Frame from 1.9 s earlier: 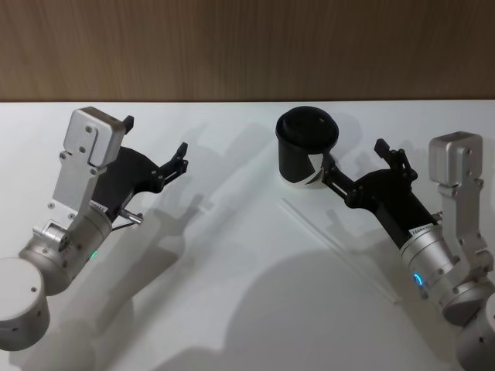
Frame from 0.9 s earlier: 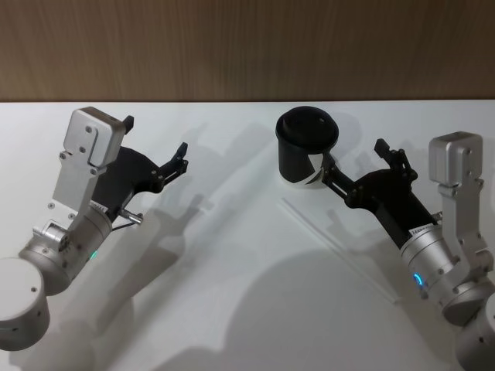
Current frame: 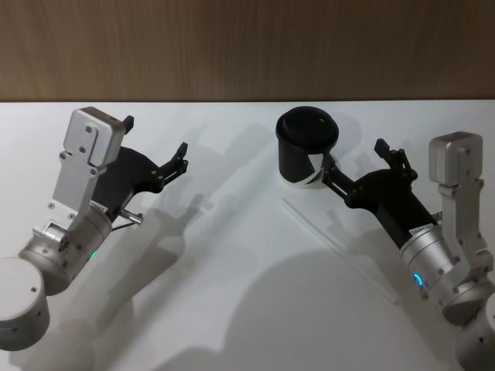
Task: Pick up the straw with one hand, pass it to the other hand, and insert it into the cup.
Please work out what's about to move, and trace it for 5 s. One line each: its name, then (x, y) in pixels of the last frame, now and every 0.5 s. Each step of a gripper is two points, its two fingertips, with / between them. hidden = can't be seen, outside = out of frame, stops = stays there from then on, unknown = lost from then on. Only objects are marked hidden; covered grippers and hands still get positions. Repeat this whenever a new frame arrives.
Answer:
robot's right gripper: (328, 156)/(379, 142) (329, 158)/(380, 143) (329, 174)/(378, 153) (322, 198)/(369, 171) (312, 226)/(356, 194) (309, 243)/(350, 208) (312, 252)/(352, 217) (313, 257)/(351, 225) (313, 265)/(350, 232) (311, 266)/(349, 234) (311, 268)/(348, 238)

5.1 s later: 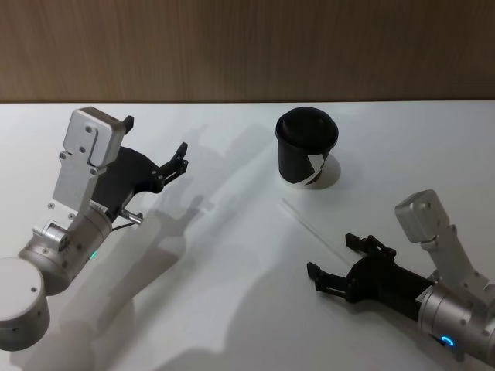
white straw: (340, 250) (340, 251) (339, 252) (339, 253) (338, 253) (337, 254) (335, 256) (334, 258) (332, 253) (332, 241) (330, 222)
robot's right gripper: (311, 268)/(348, 239) (314, 264)/(343, 242) (316, 263)/(341, 245) (317, 262)/(339, 246) (320, 261)/(337, 248) (322, 261)/(336, 250) (324, 260)/(335, 252) (326, 259)/(334, 253) (328, 258)/(333, 255) (329, 245)/(331, 244) (330, 221)/(332, 220)

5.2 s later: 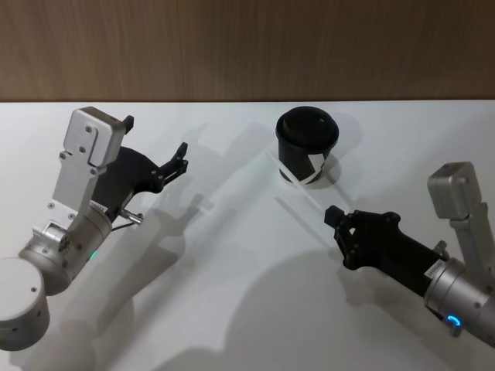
white straw: (329, 212) (323, 201) (317, 191) (314, 186) stops
robot's left gripper: (131, 119)/(183, 145) (131, 119)/(182, 145) (131, 119)/(183, 145) (140, 124)/(190, 152) (156, 132)/(203, 161) (176, 135)/(215, 165) (199, 136)/(230, 162) (217, 135)/(248, 153) (239, 135)/(267, 144) (249, 145)/(275, 147) (258, 150)/(281, 146)
robot's right gripper: (329, 212)/(330, 211) (321, 196)/(323, 194) (316, 187)/(318, 186) (314, 185)/(316, 184) stops

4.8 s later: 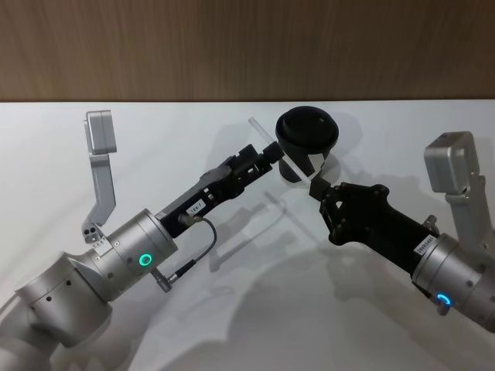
white straw: (313, 185) (313, 185) (313, 185) (312, 184) (312, 183) (310, 182) (307, 175) (305, 168) (311, 133) (321, 86) (324, 47)
robot's left gripper: (254, 149)/(279, 148) (265, 149)/(286, 144) (279, 142)/(299, 137) (289, 136)/(303, 133) (293, 135)/(298, 134) (294, 136)/(294, 136) (293, 136)/(294, 136) (297, 127)/(298, 127) (310, 88)/(311, 89) (335, 33)/(337, 34) (340, 1)/(342, 2)
robot's right gripper: (314, 184)/(315, 183) (314, 184)/(315, 183) (314, 184)/(315, 183) (314, 184)/(315, 183) (314, 184)/(315, 183) (313, 184)/(316, 183) (302, 188)/(320, 175) (292, 196)/(329, 168) stops

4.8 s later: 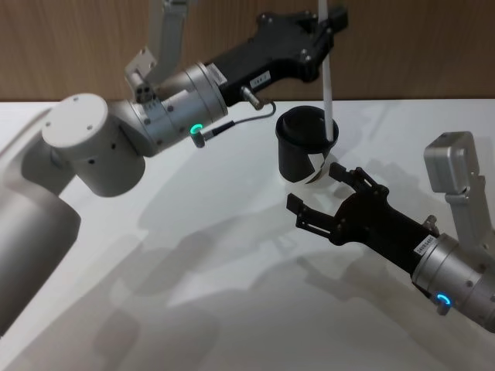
white straw: (326, 52) (321, 40) (317, 29) (323, 29) (326, 34) (329, 40) (332, 46) (327, 86) (327, 100) (328, 107) (328, 107)
robot's left gripper: (342, 9)/(344, 11) outside outside outside (349, 2)/(351, 4) (350, 10)/(352, 12) (350, 18)/(351, 19) (348, 18)/(354, 23) (342, 10)/(366, 31) (324, 12)/(366, 47) (292, 27)/(336, 60)
robot's right gripper: (290, 198)/(332, 167) (290, 198)/(332, 167) (290, 198)/(332, 167) (290, 198)/(332, 167) (290, 198)/(332, 167) (290, 198)/(332, 167) (290, 198)/(332, 167) (291, 198)/(332, 167) (290, 198)/(332, 167) (291, 195)/(333, 164) (292, 188)/(337, 158)

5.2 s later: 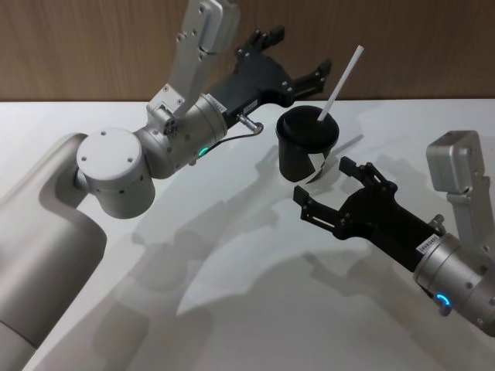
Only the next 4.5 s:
robot's left gripper: (282, 29)/(327, 63) (271, 40)/(318, 75) (263, 52)/(310, 87) (253, 65)/(300, 99) (241, 79)/(288, 111) (238, 87)/(285, 119) (236, 91)/(284, 122) stops
robot's right gripper: (298, 190)/(343, 161) (310, 183)/(357, 154) (321, 159)/(369, 130) (322, 146)/(371, 117) (321, 141)/(370, 112) (315, 137)/(363, 108) (311, 136)/(359, 106) stops

